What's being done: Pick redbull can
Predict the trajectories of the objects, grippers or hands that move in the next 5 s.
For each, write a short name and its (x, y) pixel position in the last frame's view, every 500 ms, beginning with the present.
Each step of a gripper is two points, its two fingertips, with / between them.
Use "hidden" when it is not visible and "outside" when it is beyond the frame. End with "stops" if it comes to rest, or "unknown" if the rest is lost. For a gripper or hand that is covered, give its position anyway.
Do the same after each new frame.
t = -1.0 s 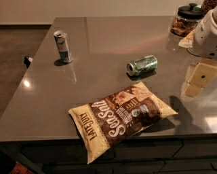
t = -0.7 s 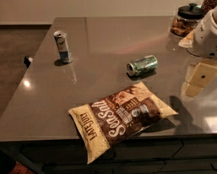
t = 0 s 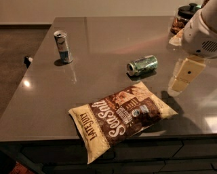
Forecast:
robot gripper: (172, 94)/(170, 42) (153, 81)/(158, 36) (133, 64)/(144, 27) (115, 55)/(131, 23) (97, 51)/(117, 23) (77, 51)/(98, 25) (56, 51)/(78, 25) (50, 52)/(71, 27) (44, 53)/(63, 28) (45, 52)/(63, 29) (48, 46)/(59, 32)

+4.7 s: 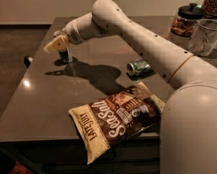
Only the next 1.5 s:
silver and blue Red Bull can: (63, 47) (63, 47) (64, 42) (67, 35)
robot gripper: (46, 51)/(62, 30) (49, 44)/(58, 33) (53, 37)/(58, 29) (55, 29)/(61, 21)

